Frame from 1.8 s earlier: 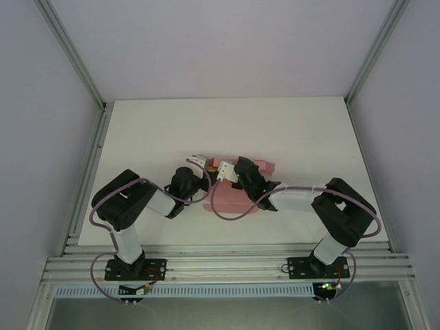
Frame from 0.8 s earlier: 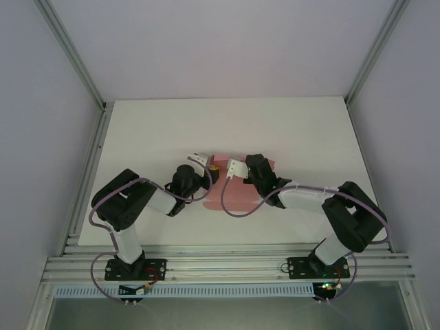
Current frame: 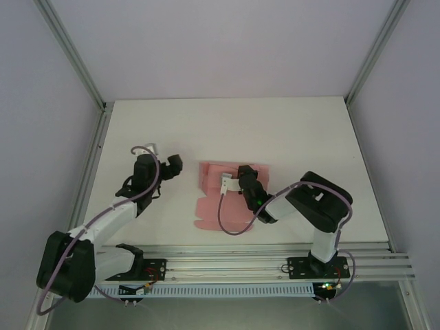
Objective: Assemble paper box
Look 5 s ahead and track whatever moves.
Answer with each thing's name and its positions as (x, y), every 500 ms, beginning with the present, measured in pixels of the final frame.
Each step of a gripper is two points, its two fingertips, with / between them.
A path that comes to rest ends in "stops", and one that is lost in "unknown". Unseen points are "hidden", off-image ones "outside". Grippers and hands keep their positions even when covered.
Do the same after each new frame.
pink paper box: (229, 193) (232, 164) (230, 166) (232, 167) (232, 167) (233, 166) (237, 165) (241, 165) (239, 166) stops
robot's left gripper: (156, 162)/(177, 156) (163, 164)/(182, 157) (188, 143)/(196, 143) (204, 152)/(208, 153) (205, 158)/(210, 160) (197, 154)/(205, 157) (205, 150)/(211, 153) (215, 150)/(220, 153) (217, 153)/(223, 157) (213, 155)/(222, 160) (217, 152)/(224, 157)
robot's right gripper: (242, 165)/(242, 165) (245, 136)/(245, 136) (239, 139)/(239, 139) (241, 139)/(241, 139) (241, 140)/(241, 140) (243, 138)/(243, 138) (249, 138)/(249, 138) (250, 139)/(250, 139) (249, 143)/(249, 143) stops

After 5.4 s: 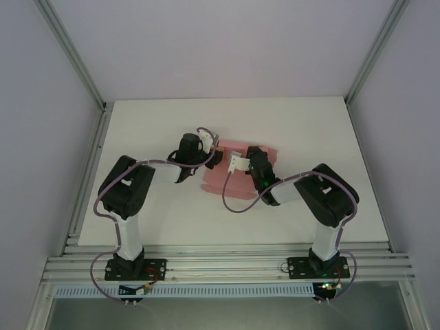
pink paper box: (238, 168) (240, 168) (240, 167) (239, 167) (236, 170) (232, 172) (231, 173) (230, 171) (227, 167) (224, 160) (223, 153)
robot's left gripper: (219, 147)/(224, 150) (221, 144)/(221, 144) (218, 143)/(219, 143) (217, 142)/(218, 143) (213, 147)/(217, 148) (199, 151)/(212, 155) (204, 153)/(213, 155) (213, 152)/(214, 152) (205, 147)/(205, 147) (200, 145)/(200, 145) (201, 141)/(201, 141)
robot's right gripper: (250, 146)/(250, 146) (252, 146)/(252, 146) (252, 146)/(252, 146) (252, 144)/(252, 144) (249, 147)/(249, 147) (245, 151)/(245, 151) (246, 151)/(246, 151) (247, 150)/(247, 150) (243, 142)/(262, 123) (248, 126)/(267, 124) (244, 127)/(255, 131)

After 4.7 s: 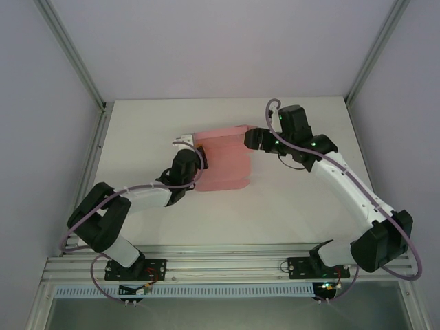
pink paper box: (223, 157) (224, 153) (227, 147) (232, 134) (237, 131) (235, 136) (232, 140) (231, 139) (229, 143) (224, 154) (228, 159)
robot's left gripper: (199, 144)/(199, 144) (202, 140)/(202, 140) (204, 139)/(205, 139) (209, 130)/(209, 130) (214, 126)/(214, 126) (211, 133)/(211, 133) (208, 133)/(208, 133) (210, 133)/(210, 133) (207, 136)/(208, 136) (204, 142)/(204, 142) (211, 144)/(211, 144)
robot's right gripper: (246, 136)/(261, 138) (242, 121)/(250, 125) (238, 118)/(238, 118) (230, 107)/(230, 109) (230, 109)/(231, 115) (270, 119)/(284, 128) (269, 136)/(280, 147) (251, 125)/(259, 133) (246, 128)/(261, 134) (288, 134)/(301, 136) (266, 136)/(270, 133)

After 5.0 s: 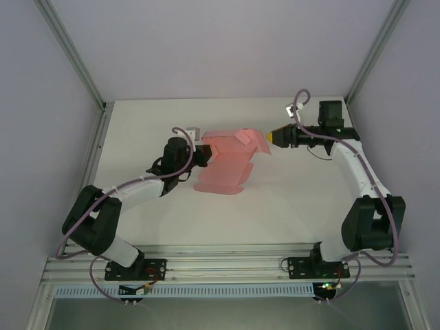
pink paper box: (228, 159) (222, 162) (223, 161) (225, 153) (229, 145) (222, 157) (215, 170) (211, 183) (216, 193) stops
robot's left gripper: (211, 144)/(211, 144) (209, 145)/(209, 145) (205, 147)/(205, 147) (206, 143)/(207, 143) (200, 142)/(200, 142) (196, 146)/(196, 146) (209, 145)/(209, 145) (216, 159)/(216, 159) (227, 175)/(225, 179) (245, 151)/(239, 175) (143, 101)/(174, 106)
robot's right gripper: (266, 136)/(270, 133) (242, 154)/(245, 149) (234, 149)/(242, 142) (245, 130)/(245, 130) (239, 118)/(239, 118) (232, 137)/(246, 129) (262, 132)/(286, 127) (277, 147)/(300, 151) (281, 152)/(304, 156) (280, 155)/(303, 158) (237, 165)/(248, 159)

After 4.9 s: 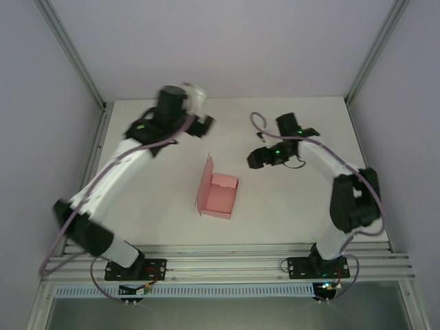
pink paper box: (217, 192) (217, 192) (214, 191) (210, 179) (219, 164) (221, 161) (229, 145) (229, 136) (228, 135) (229, 138) (234, 159)
robot's left gripper: (182, 100)/(207, 115) (129, 144)/(157, 138) (130, 148)/(158, 141) (129, 151)/(157, 144) (127, 153)/(154, 146) (131, 158)/(157, 150) (149, 158)/(171, 147) (206, 147)/(219, 144) (211, 144)/(223, 141) (205, 151)/(222, 148) (166, 169)/(190, 166)
robot's right gripper: (248, 163)/(261, 159) (223, 178)/(228, 171) (226, 181)/(228, 178) (229, 172)/(229, 172) (241, 166)/(242, 165) (247, 158)/(247, 158) (252, 145)/(253, 144) (237, 141)/(238, 141) (237, 137)/(237, 137) (239, 138)/(240, 138) (252, 167)/(253, 167)

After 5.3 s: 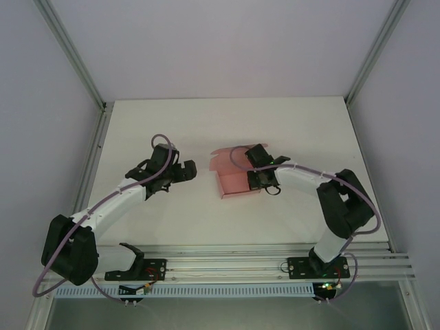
pink paper box: (237, 171) (238, 168) (238, 166) (237, 166) (237, 165) (235, 163) (230, 159) (229, 162) (222, 171) (217, 177) (214, 181)
robot's left gripper: (168, 168)/(191, 165) (176, 170)/(198, 167) (177, 166)/(199, 165) (189, 159)/(209, 165) (209, 152)/(215, 155) (217, 150)/(217, 150) (216, 146)/(216, 146) (212, 152)/(212, 152) (204, 165)/(209, 165) (174, 171)/(199, 173) (167, 169)/(191, 161)
robot's right gripper: (255, 179)/(256, 179) (256, 174)/(257, 174) (249, 171)/(257, 169) (251, 155)/(273, 151) (251, 149)/(261, 143) (256, 147)/(256, 147) (248, 149)/(249, 149) (245, 154)/(245, 154) (239, 162)/(239, 162) (233, 164)/(234, 164) (228, 176)/(232, 175)

